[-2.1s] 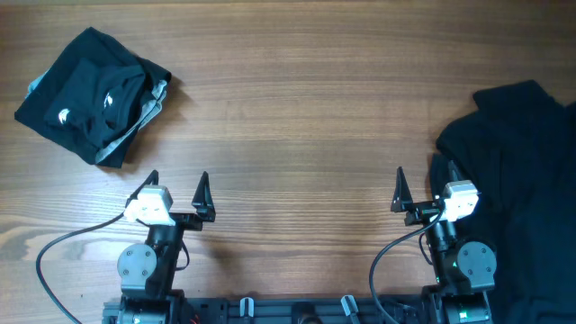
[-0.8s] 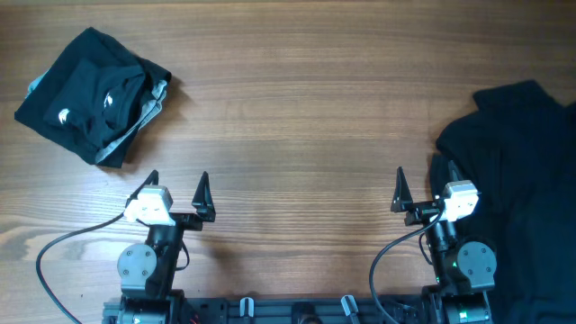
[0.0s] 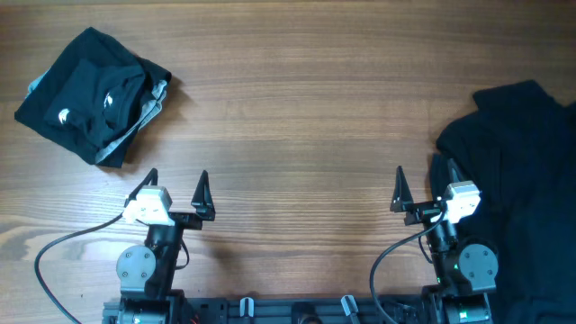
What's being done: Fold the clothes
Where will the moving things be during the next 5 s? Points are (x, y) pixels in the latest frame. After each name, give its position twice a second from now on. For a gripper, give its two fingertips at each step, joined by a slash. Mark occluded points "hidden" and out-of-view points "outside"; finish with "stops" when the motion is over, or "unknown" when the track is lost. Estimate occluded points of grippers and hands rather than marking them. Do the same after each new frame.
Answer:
black t-shirt with white sleeve logo: (529, 180) (529, 180) (529, 180) (529, 180) (531, 177) (517, 154) (382, 147) (363, 144) (337, 144) (290, 144) (290, 144)
robot's left gripper: (154, 170)/(200, 171) (136, 136)/(190, 141) (156, 89)/(205, 89) (158, 89)/(207, 89) (158, 89)/(208, 89) (142, 76)/(195, 77) (102, 100)/(161, 93) (233, 129)/(264, 130) (162, 140)/(163, 139) (146, 110)/(168, 97) (142, 112)/(166, 99)
robot's right gripper: (399, 167)/(448, 160) (394, 133)/(444, 123) (450, 85)/(486, 111) (473, 104)/(488, 125) (499, 129)/(500, 130) (518, 30)/(518, 30) (284, 60)/(323, 55) (398, 52)/(438, 63) (407, 64)/(451, 78) (414, 115)/(422, 119) (429, 167)/(430, 168)

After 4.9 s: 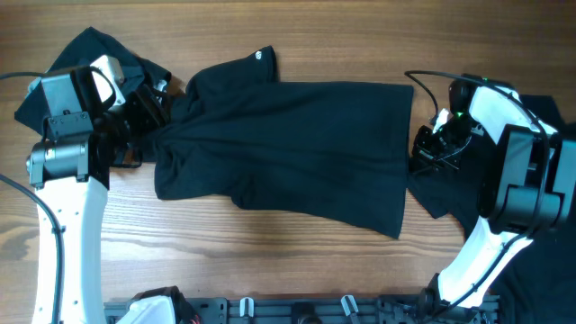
black t-shirt with white sleeve logo: (290, 144) (290, 144) (290, 144) (295, 141) (318, 130) (318, 130) (318, 130) (320, 133) (316, 136) (299, 147) (302, 149)
robot's left gripper: (142, 112)/(166, 98) (141, 114)/(168, 98) (141, 115)/(169, 99) (141, 115)/(169, 99) (141, 117)/(178, 96) (209, 141)/(242, 140) (197, 168)/(206, 167) (187, 174)/(203, 171) (201, 192)/(208, 191) (177, 216)/(190, 209) (163, 133)/(183, 123)
robot's right gripper: (414, 170)/(415, 170) (430, 98)/(441, 109) (408, 72)/(431, 83) (403, 74)/(404, 74) (447, 45)/(459, 61) (408, 74)/(424, 86) (382, 180)/(397, 190) (410, 219)/(410, 219) (410, 186)/(420, 194) (407, 178)/(427, 193) (422, 212)/(423, 212)

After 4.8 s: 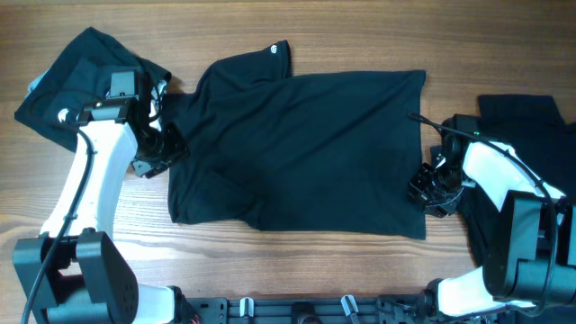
robot's left gripper: (166, 166)/(184, 156) (182, 132)/(199, 127) (173, 134)/(182, 131) (171, 133)/(183, 128) (169, 134)/(185, 127) (169, 134)/(186, 127) (168, 134)/(186, 127) (168, 135)/(187, 127) (167, 136)/(187, 128) (167, 137)/(187, 129) (202, 136)/(212, 133)
robot's right gripper: (410, 200)/(424, 210) (433, 213)/(438, 217) (414, 186)/(425, 195) (420, 222)/(420, 223) (441, 184)/(453, 195) (450, 197)/(482, 232) (409, 194)/(423, 205) (416, 231)/(428, 243) (406, 181)/(419, 194) (442, 225)/(442, 225) (424, 155)/(425, 156)

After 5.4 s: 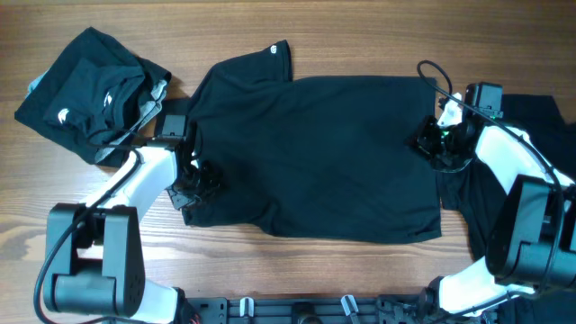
black t-shirt with white sleeve logo: (307, 152) (309, 159) (311, 164) (307, 162) (301, 159) (305, 158) (318, 152) (317, 149) (317, 146) stops
robot's left gripper: (206, 201)/(212, 198) (194, 224)/(202, 217) (202, 86)/(216, 84) (225, 85)/(232, 85) (201, 56)/(213, 53) (189, 91)/(210, 85) (207, 113)/(208, 113) (188, 90)/(197, 87) (172, 115)/(180, 112) (214, 176)/(229, 172) (222, 159)/(239, 157)
robot's right gripper: (405, 140)/(408, 142) (415, 147)/(416, 148) (425, 124)/(434, 131) (401, 127)/(410, 133) (410, 129)/(421, 134) (436, 119)/(436, 119) (445, 92)/(455, 99) (417, 135)/(427, 140) (436, 165)/(439, 168) (432, 142)/(457, 160) (432, 141)/(456, 159)

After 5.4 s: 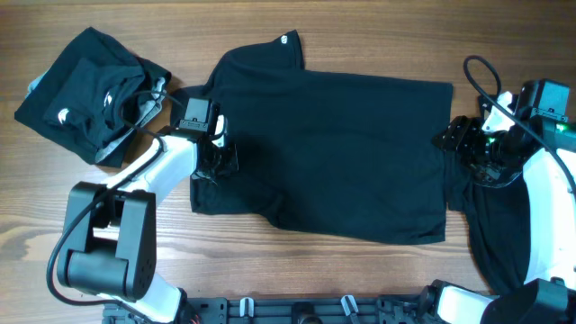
robot's left gripper: (230, 166)/(231, 166) (228, 170)/(231, 169) (216, 157)/(216, 157) (190, 152)/(191, 152) (188, 151)/(188, 151) (188, 151)/(188, 151) (188, 151)/(189, 150) (187, 149)/(191, 148) stops
robot's right gripper: (433, 140)/(457, 158) (434, 140)/(458, 158) (435, 189)/(455, 208) (410, 225)/(421, 241) (412, 209)/(413, 210) (403, 206)/(410, 215) (404, 200)/(411, 209) (413, 213)/(421, 226) (413, 208)/(414, 209) (414, 209)/(421, 217) (415, 228)/(422, 237)

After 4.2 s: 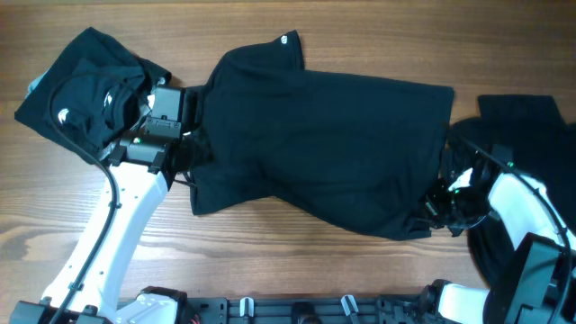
black t-shirt with white sleeve logo: (322, 142) (322, 143) (322, 143) (322, 143) (322, 144) (322, 144) (322, 142) (312, 139) (299, 139) (288, 139) (292, 137)
robot's left gripper: (186, 148)/(192, 147) (186, 148)/(192, 147) (185, 148)/(193, 146) (185, 149)/(193, 147) (184, 151)/(193, 149) (186, 150)/(195, 147) (182, 151)/(199, 146) (222, 139)/(222, 139) (183, 132)/(184, 132) (182, 109)/(201, 105) (177, 126)/(200, 121)
robot's right gripper: (413, 215)/(413, 216) (414, 213)/(422, 222) (415, 222)/(422, 231) (417, 236)/(418, 236) (423, 241)/(434, 257) (425, 173)/(426, 174) (433, 140)/(437, 146) (431, 146)/(439, 155) (408, 107)/(417, 114) (418, 103)/(418, 104) (432, 78)/(446, 88)

